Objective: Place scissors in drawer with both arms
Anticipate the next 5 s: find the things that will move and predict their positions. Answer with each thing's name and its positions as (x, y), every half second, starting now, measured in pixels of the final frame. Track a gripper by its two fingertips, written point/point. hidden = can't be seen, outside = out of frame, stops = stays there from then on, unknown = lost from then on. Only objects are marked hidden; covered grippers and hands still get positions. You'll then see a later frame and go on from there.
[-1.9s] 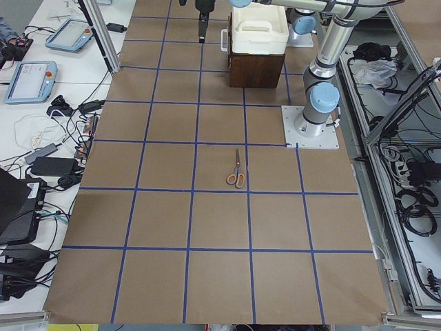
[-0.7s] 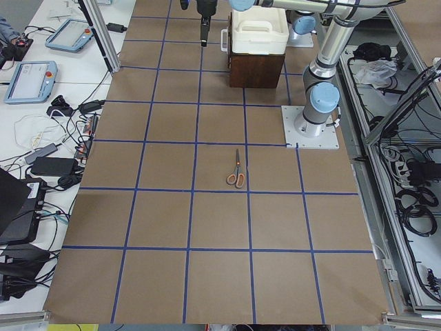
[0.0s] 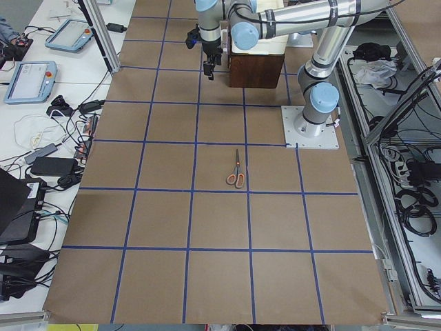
orange-handled scissors: (236, 172) (236, 172) (236, 172) (236, 172) (236, 172) (236, 172) (237, 172) (238, 172) (239, 172) (240, 172) (229, 161)
robot's left gripper: (212, 79)/(219, 65) (219, 116)/(234, 104) (229, 141)/(247, 132) (230, 156)/(249, 153) (228, 162)/(247, 163) (228, 166)/(247, 168) (230, 167)/(249, 166) (231, 168)/(250, 167) (234, 169)/(248, 169) (237, 170)/(244, 170) (231, 170)/(238, 170)
robot's right gripper: (197, 5)/outside (198, 22)/(212, 14) (202, 37)/(217, 30) (204, 43)/(219, 37) (207, 45)/(222, 39) (210, 47)/(224, 39) (211, 48)/(225, 41) (211, 49)/(225, 41) stops

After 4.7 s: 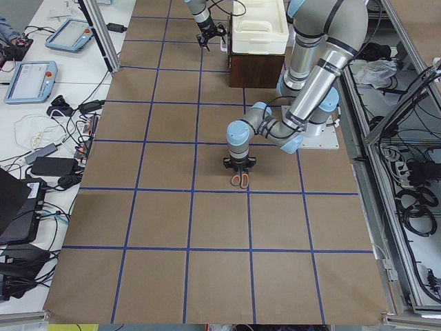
orange-handled scissors: (240, 172) (223, 154) (205, 135) (202, 109) (201, 81) (201, 54) stops
wooden drawer with white handle: (243, 46) (243, 46) (243, 46) (239, 46) (234, 46) (229, 46) (226, 46) (222, 46) (219, 46) (217, 46) (216, 46)
robot's left gripper: (237, 170)/(244, 170) (225, 165)/(232, 165) (205, 136)/(213, 136) (190, 95)/(197, 95) (195, 62)/(202, 61) (199, 56)/(206, 55) stops
robot's right gripper: (211, 51)/(225, 44) (212, 52)/(226, 44) (210, 53)/(224, 45) (205, 52)/(219, 45) (200, 51)/(215, 44) (196, 52)/(210, 45) (191, 52)/(206, 46) (189, 51)/(203, 44) (186, 50)/(201, 43) stops

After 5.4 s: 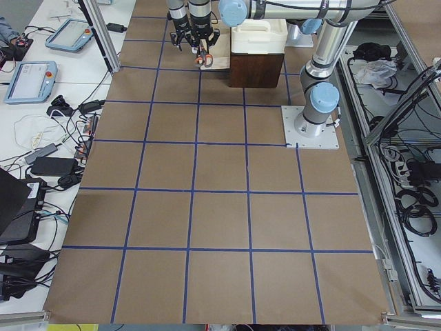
orange-handled scissors: (203, 54) (203, 54) (204, 53) (205, 51) (205, 50) (207, 45) (210, 39) (212, 38) (215, 39) (217, 40) (218, 41)
robot's left gripper: (201, 55)/(208, 54) (201, 54)/(208, 54) (201, 55)/(208, 54) (200, 55)/(207, 54) (203, 52)/(210, 51) (208, 40)/(214, 39) (211, 36)/(217, 36) (212, 39)/(217, 38) (215, 39)/(221, 38) (217, 40)/(223, 39) (217, 40)/(224, 39)
robot's right gripper: (183, 52)/(197, 45) (182, 52)/(196, 45) (182, 47)/(196, 40) (184, 34)/(197, 27) (183, 9)/(192, 1) outside outside outside outside outside outside

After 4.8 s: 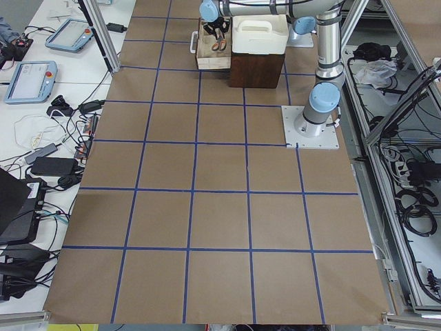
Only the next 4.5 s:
robot's left gripper: (218, 40)/(224, 39) (213, 39)/(228, 36) (208, 33)/(224, 31) (197, 25)/(214, 21) (197, 21)/(208, 12) (205, 37)/(208, 24) (212, 43)/(211, 30) (212, 46)/(211, 32) (206, 42)/(206, 28) (205, 42)/(205, 28)

